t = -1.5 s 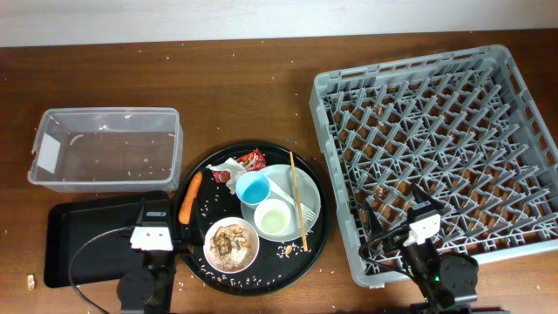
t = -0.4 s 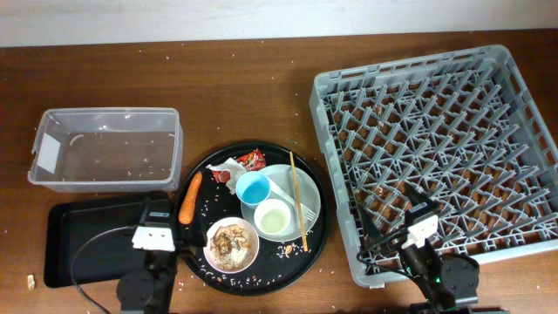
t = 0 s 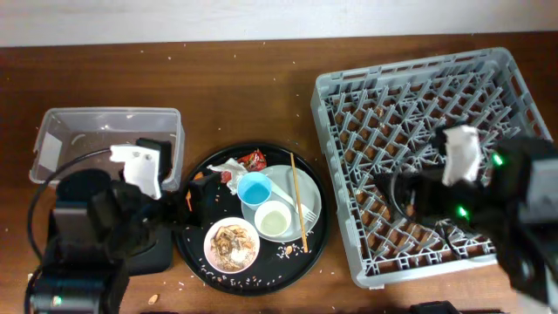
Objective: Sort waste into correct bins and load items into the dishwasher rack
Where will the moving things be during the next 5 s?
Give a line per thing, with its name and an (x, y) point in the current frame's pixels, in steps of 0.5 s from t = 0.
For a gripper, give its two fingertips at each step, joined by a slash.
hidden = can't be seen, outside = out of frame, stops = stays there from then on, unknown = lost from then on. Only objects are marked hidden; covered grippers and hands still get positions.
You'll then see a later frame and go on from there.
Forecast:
blue cup: (254, 189) (264, 185) (275, 180) (278, 175) (486, 175) (471, 207) (472, 207) hidden hidden hidden (473, 206)
white cup: (273, 219) (273, 219) (273, 219) (273, 219) (273, 219) (274, 219) (279, 221) (259, 163) (269, 186) (406, 186) (514, 187)
robot's left gripper: (168, 164)/(216, 174) (244, 179)/(244, 179) (265, 155)/(265, 155) (266, 159)/(266, 163) (267, 147)/(266, 175) (236, 187)/(261, 195) (251, 195)/(266, 199) (246, 166)/(246, 166) (260, 171)/(260, 171) (257, 152)/(263, 180) (238, 157)/(261, 176)
robot's right gripper: (376, 178)/(420, 169) (370, 201)/(411, 195) (330, 205)/(344, 165) (285, 202)/(288, 177) (486, 191)/(506, 208) (428, 179)/(471, 192) (425, 179)/(466, 193) (407, 190)/(443, 196) (273, 212)/(278, 185) (506, 162)/(529, 181) (520, 143)/(554, 185)

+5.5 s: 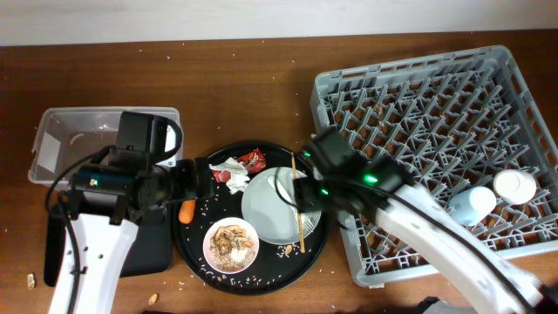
wooden chopstick: (298, 203) (300, 203) (350, 159) hidden hidden hidden hidden hidden hidden hidden hidden
white plastic fork: (291, 204) (292, 205) (292, 205) (304, 194) (328, 174) (345, 166) (349, 164) stops
grey plate: (282, 206) (282, 205) (282, 205) (284, 206) (286, 208) (286, 208) (286, 208) (278, 214) hidden hidden (425, 93)
pink bowl: (231, 245) (231, 245) (231, 245) (231, 245) (231, 245) (231, 245) (231, 245) (226, 253) stops
rice and food scraps: (231, 246) (231, 246) (231, 246) (231, 246) (231, 246) (231, 246) (231, 246) (227, 255) stops
robot's right gripper: (295, 195)/(326, 190) (295, 197)/(296, 197) (341, 145)/(358, 140) (287, 207)/(293, 205) (354, 148)/(358, 147) (288, 233)/(303, 222) (298, 235)/(320, 237) (307, 236)/(311, 237) (314, 182)/(314, 182) (453, 95)/(453, 95) (456, 74)/(456, 74)

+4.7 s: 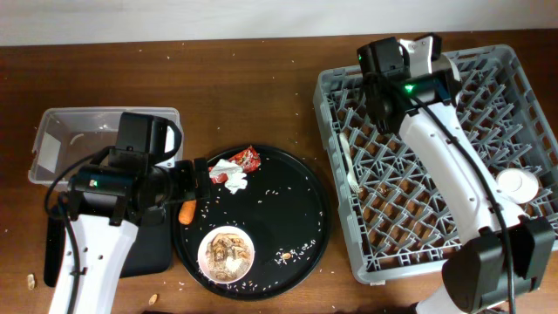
grey plate: (432, 83) (419, 101) (407, 119) (403, 126) stops
crumpled white napkin: (229, 175) (229, 175) (229, 175) (229, 175) (225, 182) (172, 170) (139, 161) (139, 161) (139, 161) (139, 161) hidden
red wrapper: (236, 165) (236, 165) (236, 165) (236, 165) hidden hidden (219, 163) (212, 160) hidden (165, 159) hidden
carrot: (190, 198) (190, 198) (190, 198) (190, 198) (190, 198) (190, 198) (190, 198) (190, 198) (197, 200) (199, 197) (165, 209)
robot's left gripper: (158, 187)/(207, 178) (158, 187)/(207, 179) (158, 187)/(207, 179) (159, 186)/(208, 177) (223, 169)/(243, 174) (122, 133)/(150, 125) (233, 166)/(238, 167) (139, 123)/(159, 121) (186, 198)/(211, 199) (207, 205)/(216, 205) (119, 216)/(127, 209)
robot's right gripper: (458, 84)/(458, 84) (442, 93)/(443, 92) (447, 147)/(521, 148) (477, 183)/(549, 196) (469, 176)/(540, 189) stops

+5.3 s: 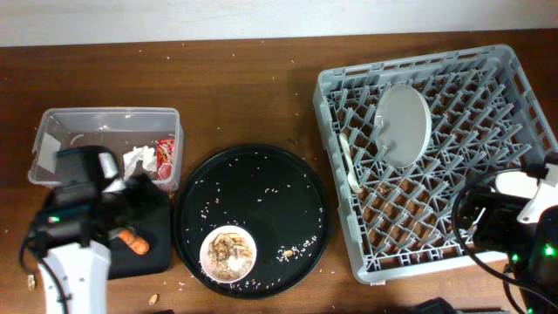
pink bowl: (228, 254) (231, 235) (220, 218) (124, 213) (120, 190) (167, 165) (355, 115) (360, 131) (355, 141) stops
rice and food scraps: (229, 256) (233, 236) (220, 222) (121, 240) stops
robot's left gripper: (128, 213)/(159, 191) (250, 263)/(258, 267) (268, 212)/(268, 212) (135, 205)/(135, 205) (113, 198)/(113, 198) (165, 164)/(165, 164) (370, 123)/(370, 123) (348, 122)/(363, 121) (107, 172)/(167, 164) stops
robot's right gripper: (469, 176)/(540, 189) (469, 176)/(540, 189) (469, 176)/(540, 189) (469, 176)/(540, 189) (469, 176)/(540, 189) (469, 176)/(540, 189) (469, 176)/(540, 189) (469, 176)/(540, 189) (470, 176)/(541, 189) (471, 223)/(534, 242) (388, 189)/(428, 190)

